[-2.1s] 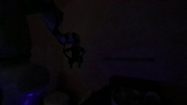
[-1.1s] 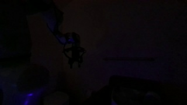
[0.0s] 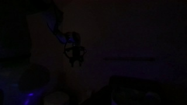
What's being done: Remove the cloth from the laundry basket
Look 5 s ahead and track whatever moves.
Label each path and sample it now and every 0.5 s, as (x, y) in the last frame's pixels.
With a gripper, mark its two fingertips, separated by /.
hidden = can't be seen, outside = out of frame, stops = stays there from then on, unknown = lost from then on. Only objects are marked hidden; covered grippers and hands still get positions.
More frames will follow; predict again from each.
gripper: (80, 66)/(73, 67) (86, 46)/(80, 47) (93, 34)/(87, 37) (95, 35)/(88, 37) (110, 46)/(103, 47) (119, 62)/(113, 61) (121, 65)/(116, 62) (122, 67)/(118, 64) (132, 84)/(126, 80) (134, 95)/(128, 93) (136, 101)/(129, 103)

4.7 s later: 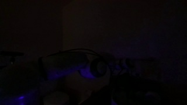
gripper: (134, 98)/(128, 97) outside outside (131, 99)/(123, 96) (129, 96)/(121, 93) (132, 100)/(124, 97) outside/(122, 103) outside outside outside outside

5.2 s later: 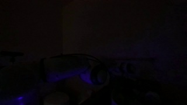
light-colored cloth: (130, 96) (129, 94) (131, 90) (134, 85) (133, 83) (122, 80) (115, 72) (104, 67) (102, 72) (105, 82) (104, 88)
gripper: (127, 103)/(125, 102) (131, 91)/(130, 90) (131, 77)/(130, 77) (133, 68)/(132, 67) (130, 70)/(129, 69) (117, 63)/(117, 62) (109, 52)/(109, 52) (100, 49)/(100, 49) (102, 54)/(101, 54) (107, 65)/(106, 65) (98, 76)/(97, 76)

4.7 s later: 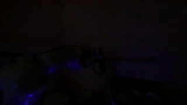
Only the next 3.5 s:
light-colored cloth: (107, 87) (101, 89) (100, 91) (100, 93) (100, 95) stops
gripper: (104, 72)/(103, 72) (93, 77)/(92, 77) (86, 77)/(85, 77) (85, 82)/(84, 82) (93, 83)/(89, 84) (98, 77)/(93, 77) (98, 69)/(94, 70) (98, 69)/(96, 69)

